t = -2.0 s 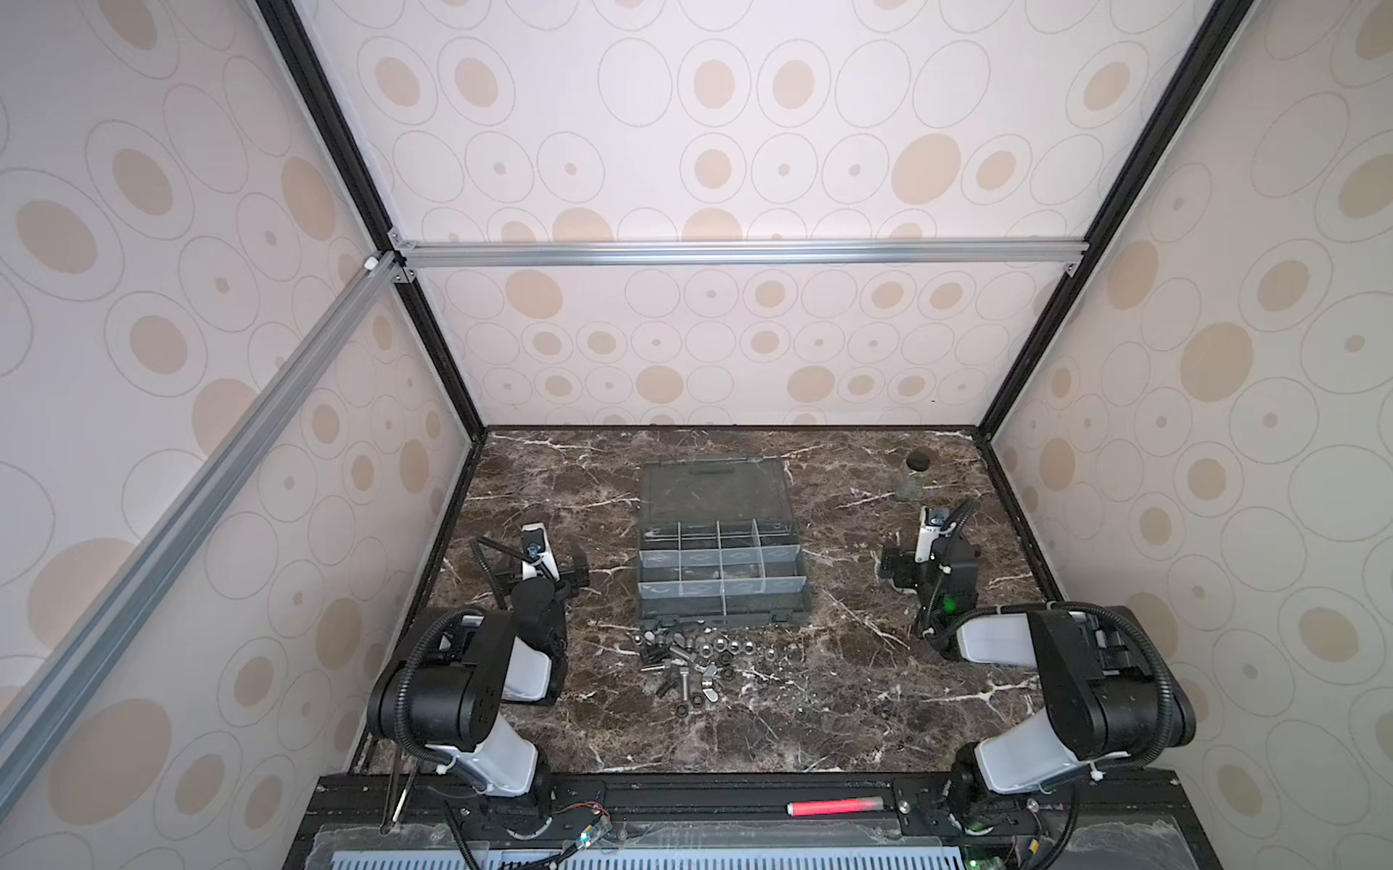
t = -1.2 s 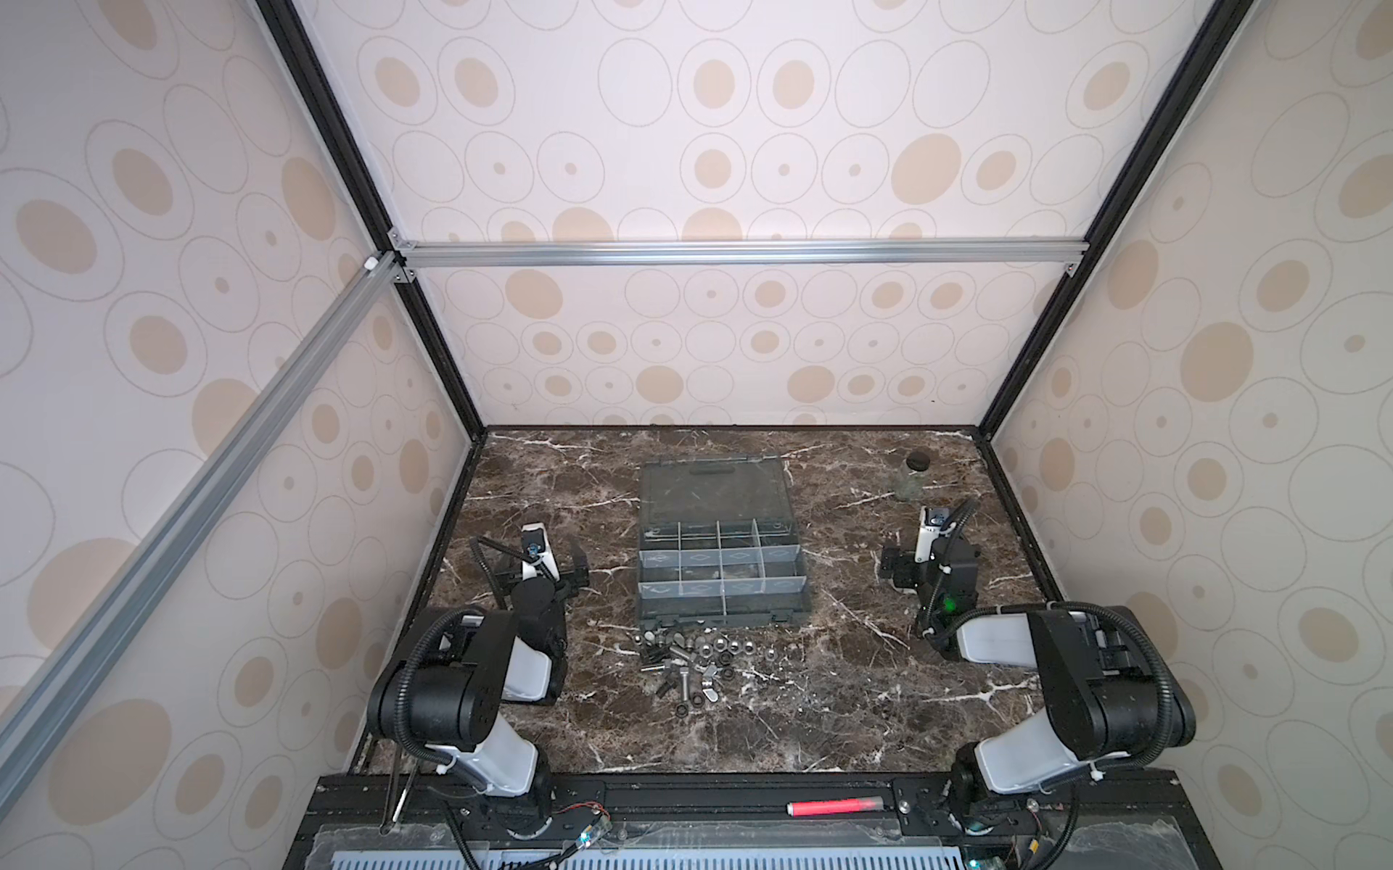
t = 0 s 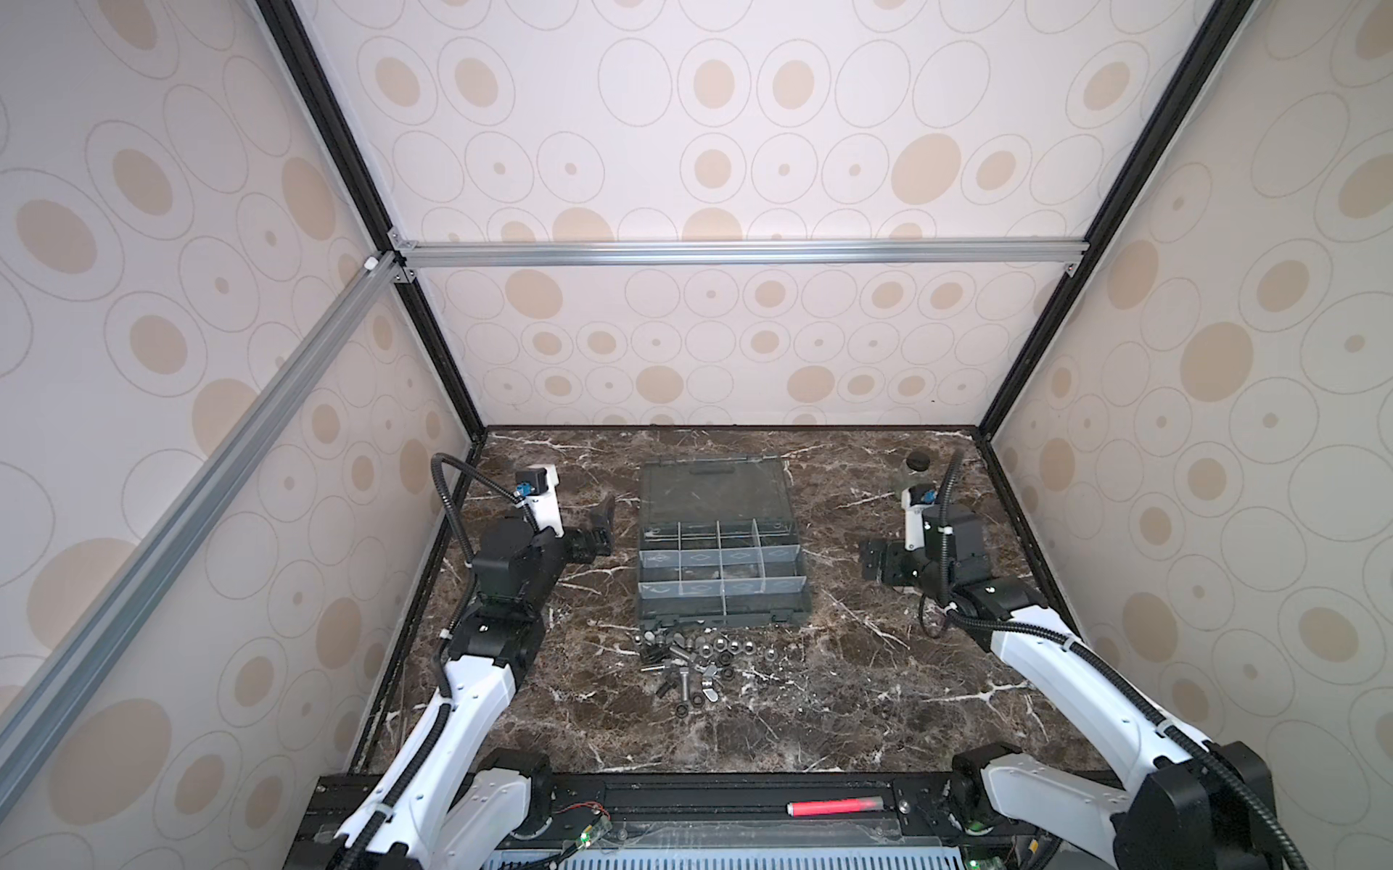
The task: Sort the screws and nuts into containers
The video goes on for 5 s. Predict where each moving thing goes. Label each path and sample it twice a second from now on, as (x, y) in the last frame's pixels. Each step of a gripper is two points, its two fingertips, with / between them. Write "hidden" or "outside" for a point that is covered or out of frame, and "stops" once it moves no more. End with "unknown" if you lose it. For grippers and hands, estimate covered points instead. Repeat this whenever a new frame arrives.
left gripper: (607, 548)/(612, 498) (613, 602)/(616, 554) (625, 638)/(622, 595) (639, 660)/(639, 620) (646, 663)/(644, 626) (648, 661)/(646, 628) (650, 660)/(648, 629) (651, 659)/(649, 629) stops
right gripper: (864, 579)/(862, 544) (823, 636)/(817, 597) (793, 674)/(786, 632) (776, 681)/(771, 641) stops

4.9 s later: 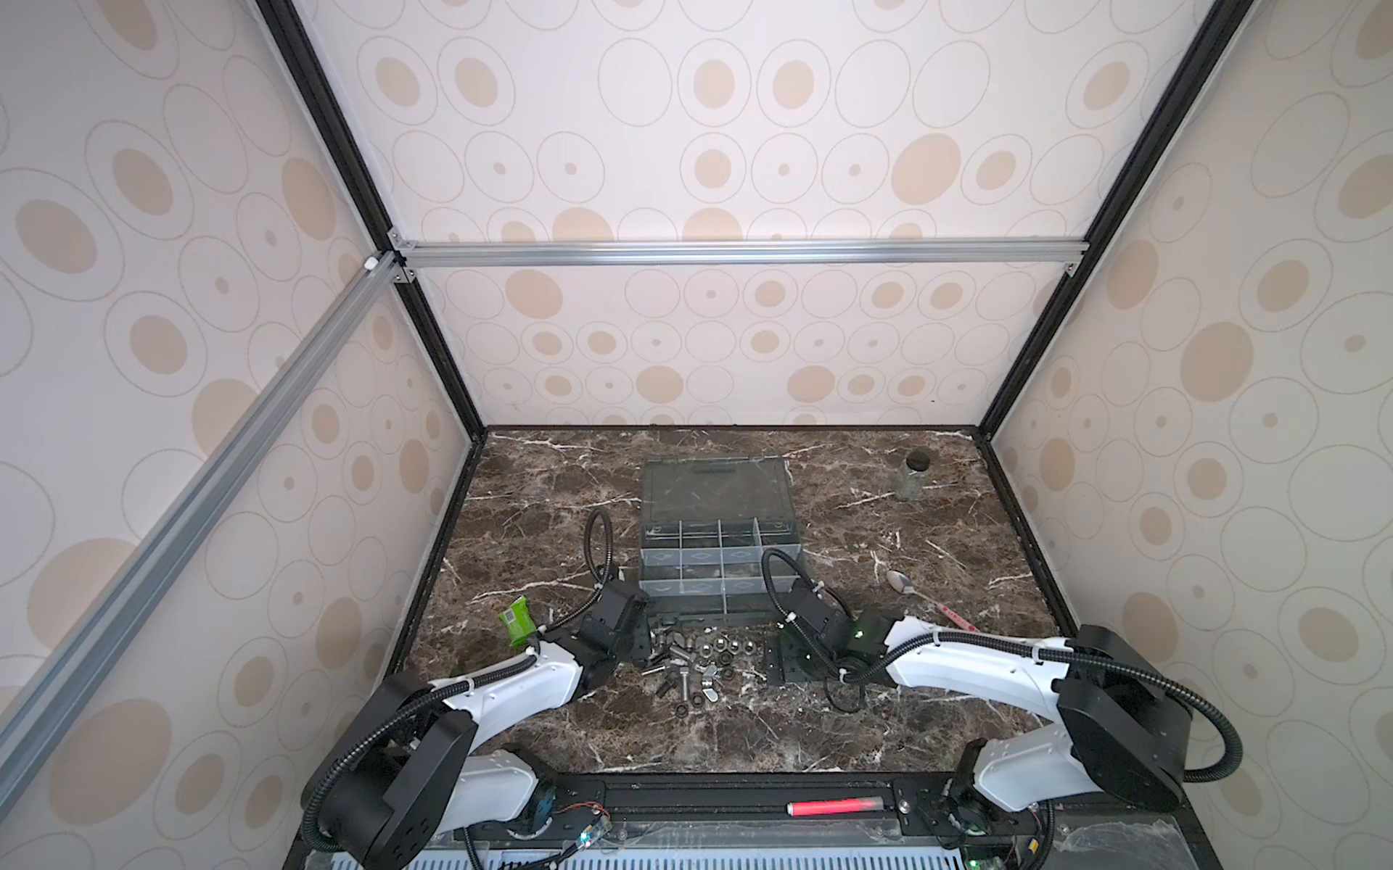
silver wing nut: (651, 637) hidden hidden hidden hidden hidden (681, 602) (681, 602) hidden hidden hidden
left gripper: (651, 648)/(649, 635) (644, 648)/(642, 635) (646, 629)/(644, 616) (662, 616)/(660, 603) (675, 607)/(673, 594) (675, 609)/(673, 592) (668, 609)/(666, 588) (656, 612)/(653, 587) (638, 619)/(635, 593) (626, 627)/(622, 601) (620, 633)/(616, 607)
right gripper: (770, 683)/(766, 646) (768, 683)/(764, 646) (762, 674)/(757, 639) (763, 674)/(759, 639) (764, 674)/(760, 639) (766, 674)/(761, 639) (764, 674)/(760, 639) (752, 667)/(746, 634) (705, 664)/(693, 636) (672, 662)/(658, 639) (657, 661)/(644, 642)

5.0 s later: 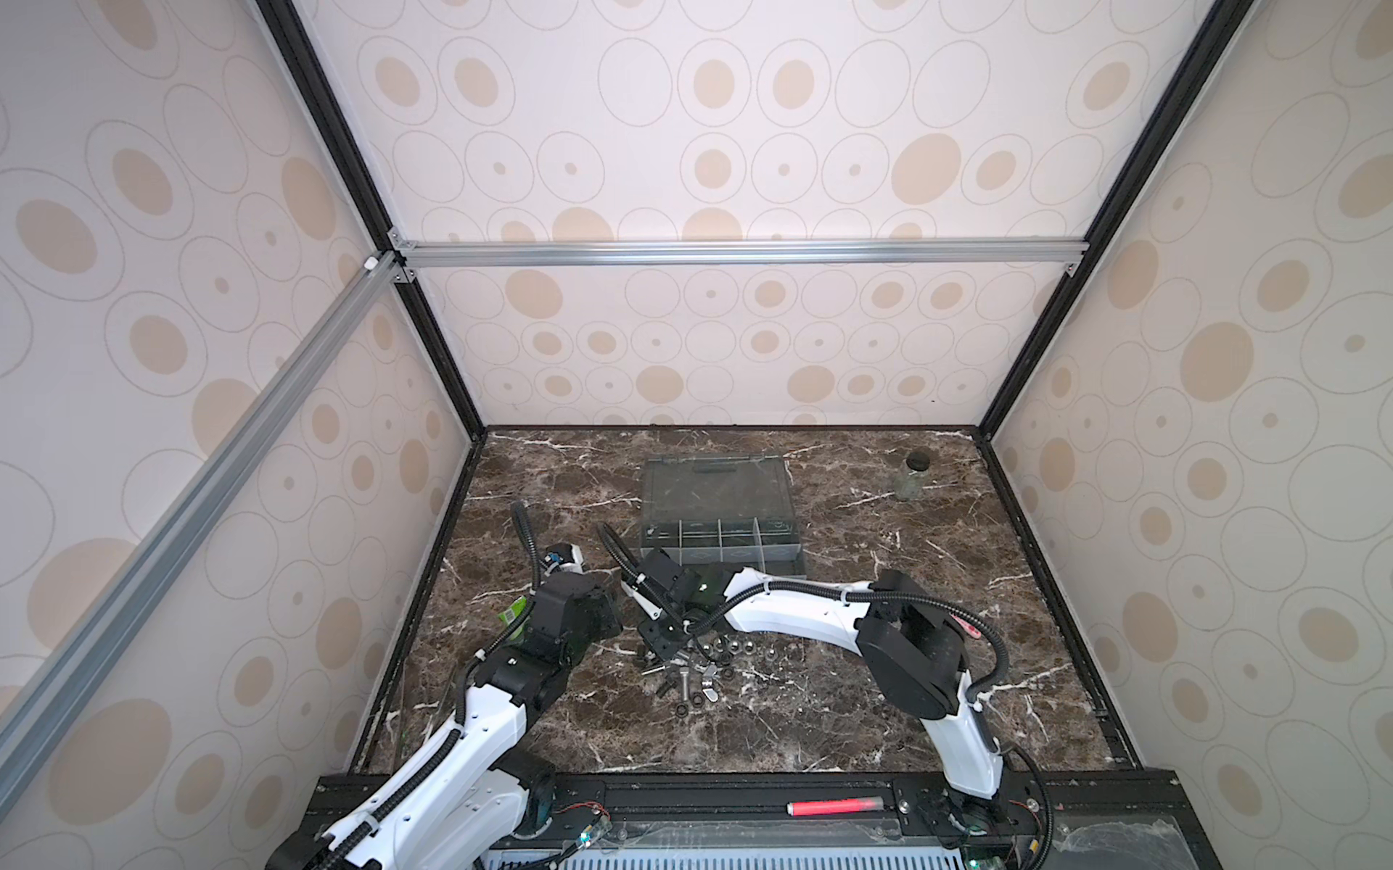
dark metal fastener: (653, 655) (653, 655) (653, 655) hidden hidden hidden hidden (668, 598) stops
right gripper: (657, 661)/(644, 642) (655, 659)/(644, 644) (657, 657)/(649, 648) (662, 637)/(653, 629) (666, 618)/(657, 609) (677, 607)/(668, 598) (679, 609)/(666, 596) (688, 613)/(673, 596) (719, 638)/(705, 619) (738, 653)/(725, 632) (743, 657)/(730, 635)

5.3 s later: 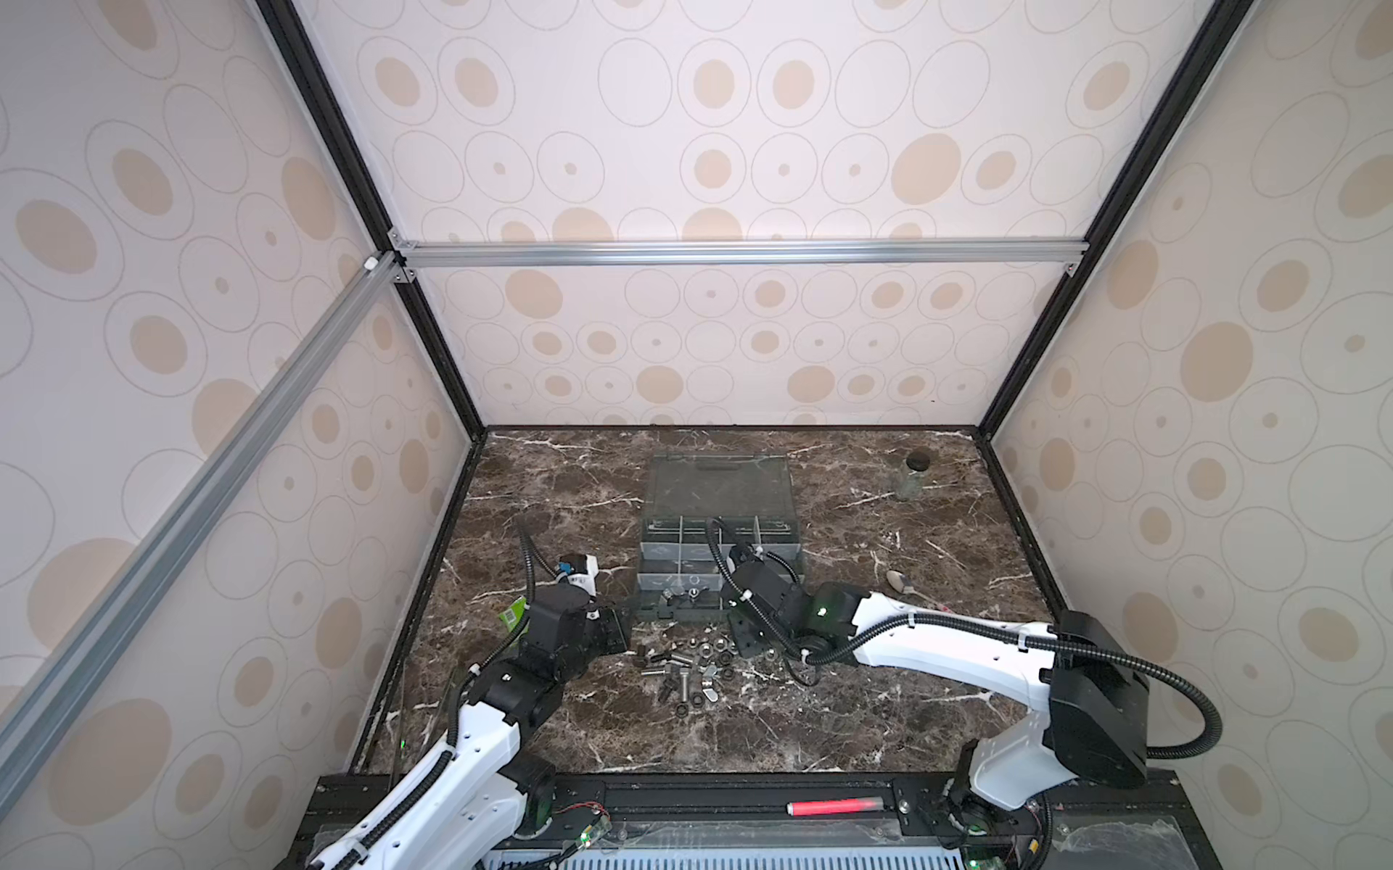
left gripper: (625, 648)/(620, 618) (650, 663)/(649, 632) (670, 668)/(677, 639) (683, 668)/(694, 642) (686, 668)/(696, 645) stops
right gripper: (744, 657)/(731, 635) (755, 654)/(743, 632) (778, 655)/(769, 632) (799, 659)/(793, 634) (804, 662)/(797, 636) stops

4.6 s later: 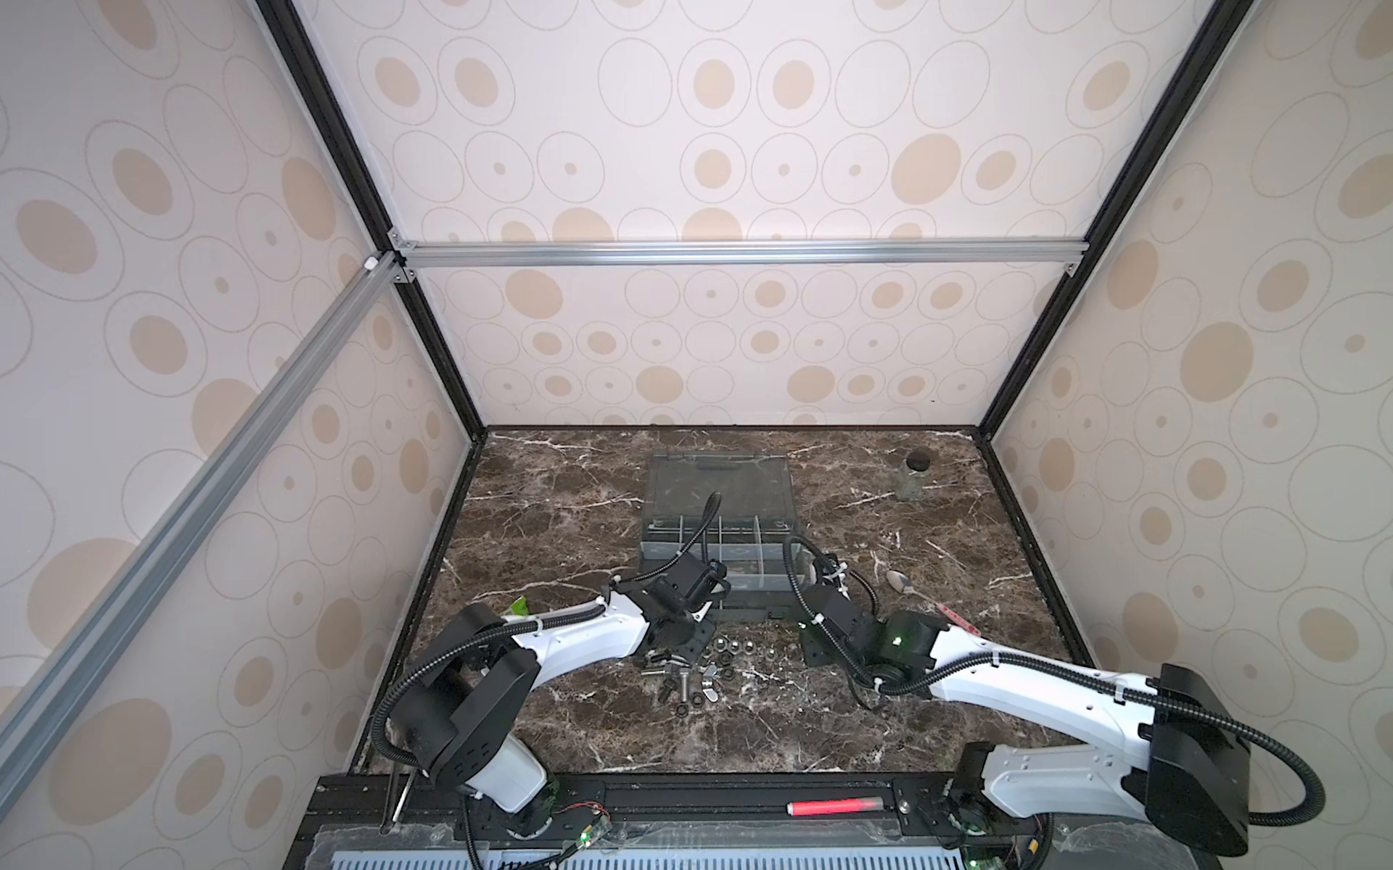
left gripper: (694, 661)/(703, 648) (693, 663)/(701, 650) (691, 663)/(700, 650) (692, 663)/(701, 651) (692, 663)/(699, 654) (691, 642)/(698, 632) (689, 629)/(697, 614) (685, 630)/(694, 608) (680, 631)/(691, 602) (666, 639)/(673, 606) (651, 654)/(656, 614)
right gripper: (808, 666)/(801, 637) (813, 667)/(806, 639) (815, 669)/(809, 641) (816, 670)/(810, 642) (816, 670)/(810, 642) (824, 671)/(818, 642) (827, 673)/(820, 642) (823, 673)/(815, 643) (819, 674)/(811, 644) (788, 681)/(776, 651) (743, 695)/(729, 666)

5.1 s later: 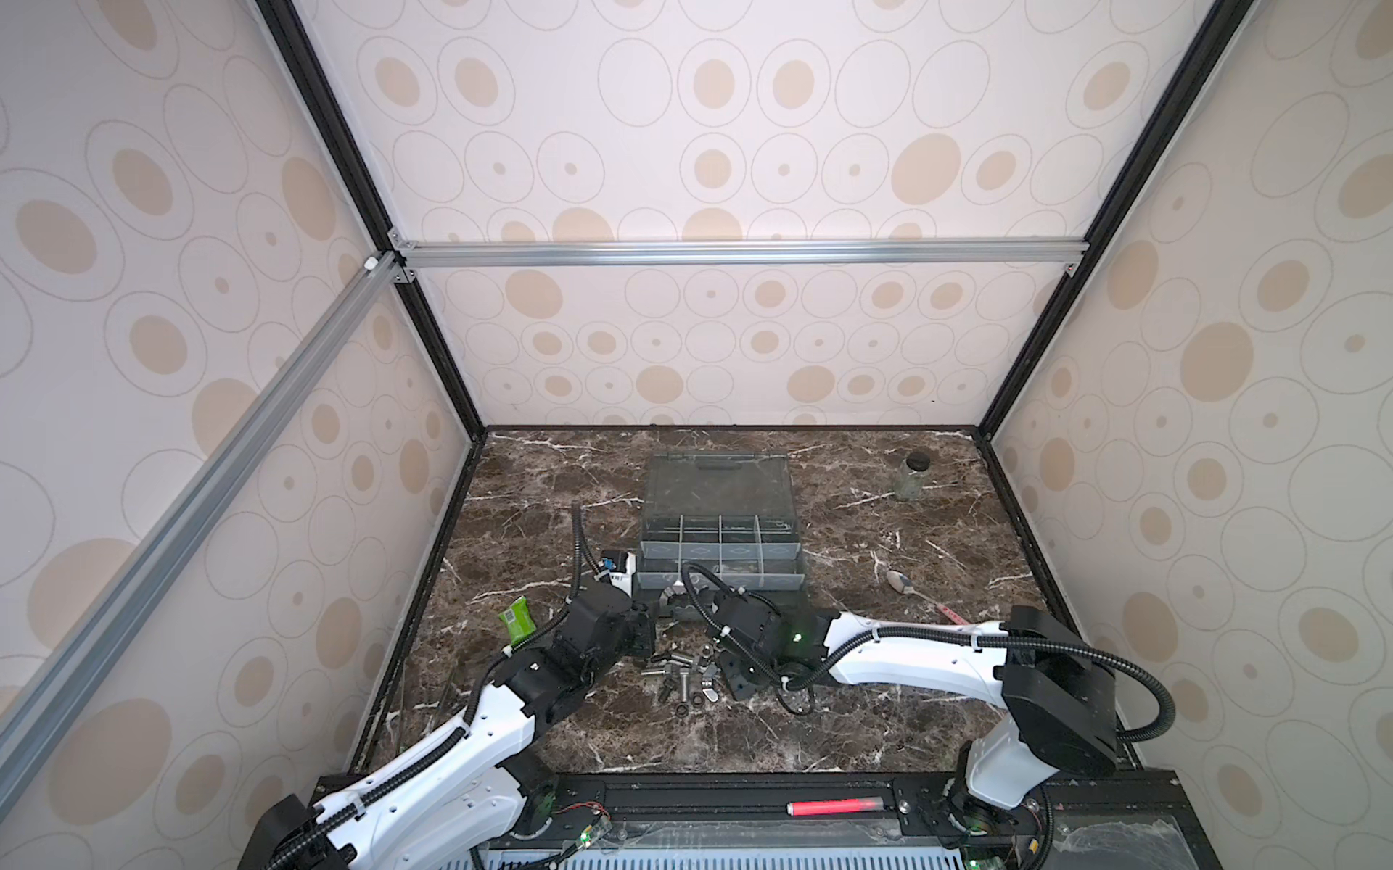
right gripper: (734, 698)/(718, 670) (716, 703)/(701, 676) (710, 703)/(696, 680) (707, 703)/(695, 683) (708, 705)/(697, 685) (710, 705)/(699, 687) (705, 703)/(696, 689) (710, 698)/(701, 689) (700, 635)/(692, 626) (679, 621)/(670, 610) (675, 618)/(666, 607)

